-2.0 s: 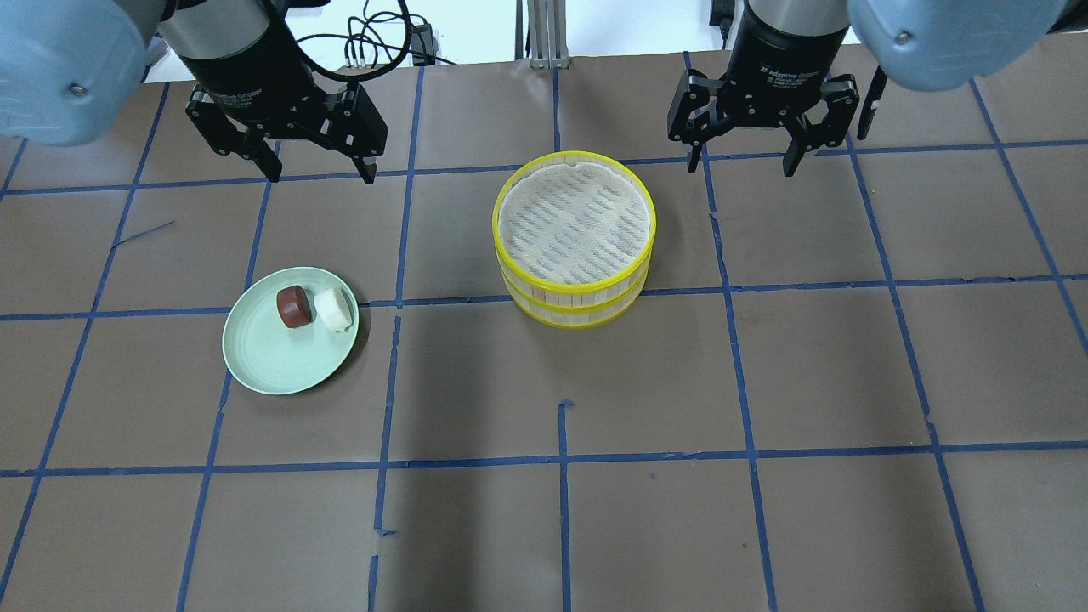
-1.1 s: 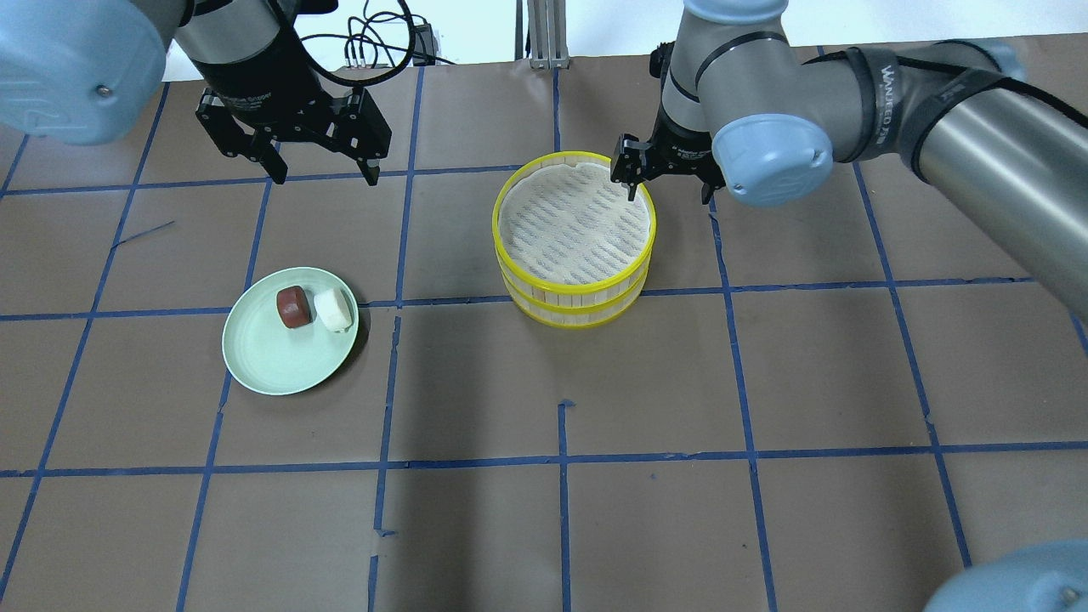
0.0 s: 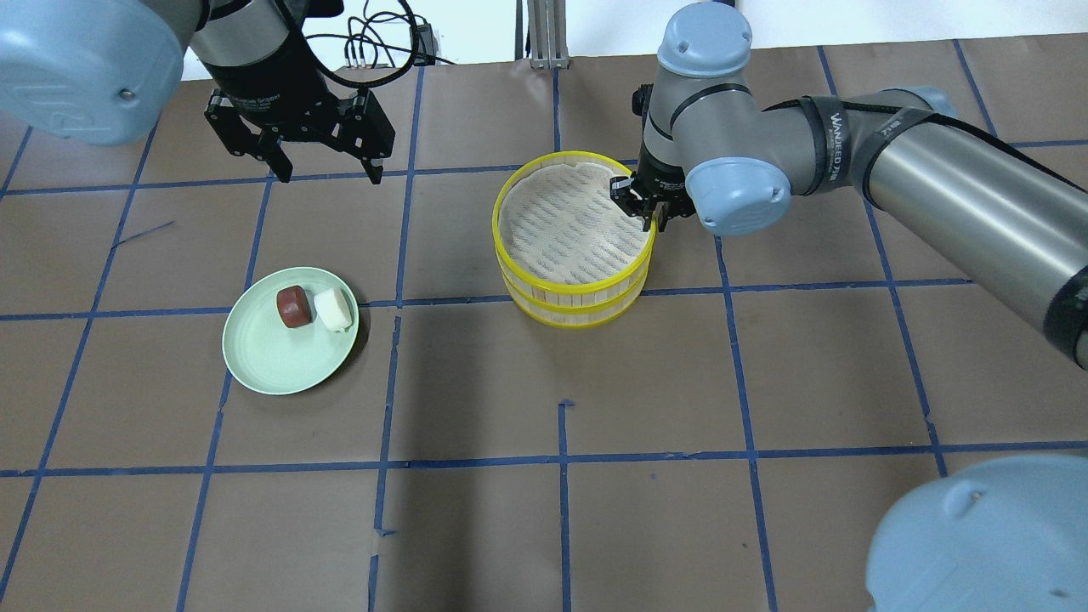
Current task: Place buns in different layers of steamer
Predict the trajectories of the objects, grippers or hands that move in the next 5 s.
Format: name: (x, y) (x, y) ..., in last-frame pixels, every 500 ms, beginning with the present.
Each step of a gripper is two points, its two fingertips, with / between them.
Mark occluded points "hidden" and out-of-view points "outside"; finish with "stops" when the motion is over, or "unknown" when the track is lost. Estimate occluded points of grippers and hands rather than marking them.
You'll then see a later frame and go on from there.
yellow-rimmed steamer tier with cloth liner: (575, 229) (605, 214) (710, 196) (818, 206) (827, 201) (828, 199) (825, 196) stops
white bun: (333, 309) (333, 309) (333, 309) (333, 309) (333, 309) (335, 311) (339, 315) (340, 315) (334, 282) (410, 228) (541, 225)
robot's left gripper: (293, 176)/(375, 177) (290, 193)/(367, 193) (257, 268)/(319, 264) (283, 290)/(338, 283) (304, 282)/(359, 273) (318, 297)/(358, 290) (329, 305)/(351, 301) (335, 304)/(338, 303) (323, 271)/(326, 270) (400, 212)/(401, 211) (530, 207)/(532, 206)
robot's right gripper: (654, 219)/(659, 219) (692, 203)/(698, 203) (807, 188)/(814, 188) (921, 193)/(929, 193) (934, 190)/(942, 190) stops

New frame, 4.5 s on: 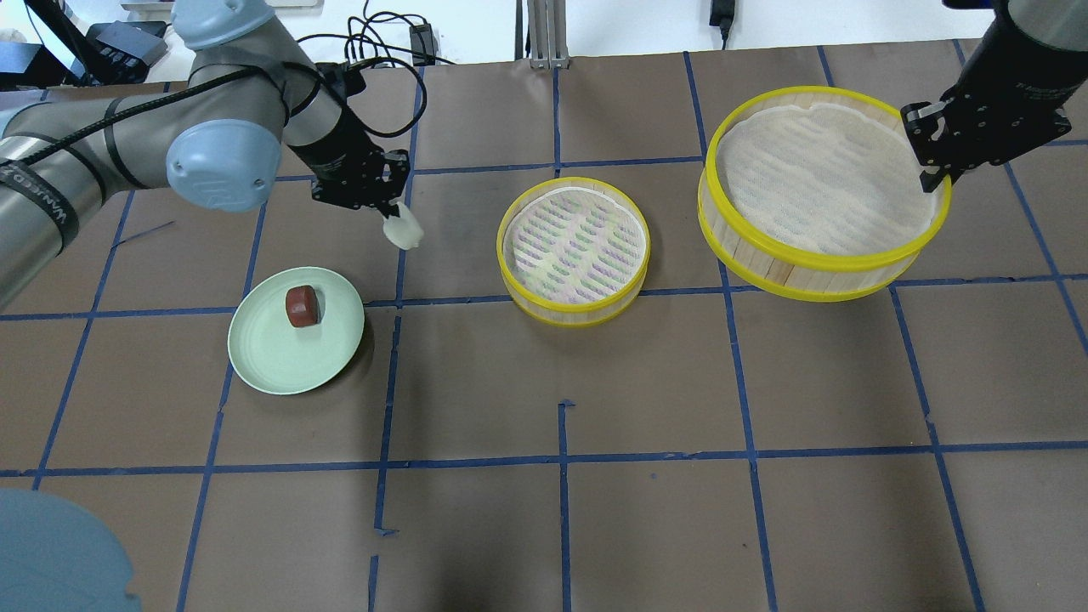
yellow-rimmed steamer tier with cloth liner: (823, 192) (823, 192) (823, 192) (821, 192) (700, 202) (623, 220) (611, 224) (590, 224) (569, 223) stops
white bun: (403, 228) (534, 225) (576, 228) (576, 228) (579, 225) hidden hidden hidden hidden hidden hidden
brown bun: (303, 306) (303, 306) (303, 306) (303, 306) (303, 306) (303, 306) (303, 305) (311, 270) (319, 236) (364, 212) (415, 189)
robot's left gripper: (393, 214)/(395, 214) (526, 206)/(528, 205) (542, 216)/(565, 205) (445, 187)/(502, 164) (301, 217)/(357, 201) (281, 279)/(333, 269) (280, 305)/(330, 297) (298, 309)/(311, 308) (309, 242)/(315, 241) (370, 205)/(376, 203) (416, 188)/(422, 186)
robot's right gripper: (929, 185)/(937, 185) (929, 185)/(937, 185) (928, 185)/(936, 185) (918, 188)/(927, 188) (795, 201)/(803, 202) (707, 223)/(713, 224) (692, 227)/(698, 228) (684, 224)/(690, 226) (649, 228)/(655, 229) stops

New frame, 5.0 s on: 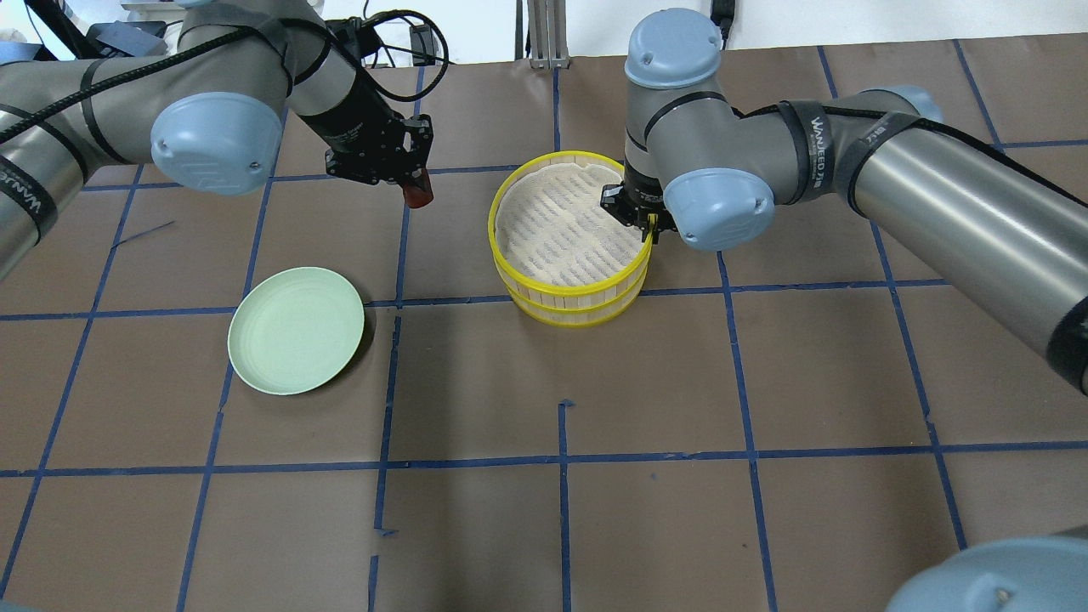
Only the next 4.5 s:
brown bun: (416, 189) (423, 192) (424, 191) (430, 185) (435, 178) (451, 175) (537, 203) (566, 219) stops
robot's left gripper: (417, 188)/(422, 186) (421, 191)/(426, 189) (421, 191)/(426, 189) (421, 191)/(427, 189) (424, 183)/(430, 181) (482, 179)/(488, 176) (551, 208)/(561, 205) (536, 199)/(574, 185) (455, 172)/(522, 145) (327, 170)/(405, 146)
robot's right gripper: (649, 236)/(655, 237) (649, 232)/(654, 232) (650, 229)/(656, 230) (649, 228)/(660, 230) (644, 217)/(677, 220) (713, 183)/(769, 187) (736, 180)/(808, 185) (732, 176)/(811, 182) (732, 170)/(814, 176) (732, 167)/(815, 173)

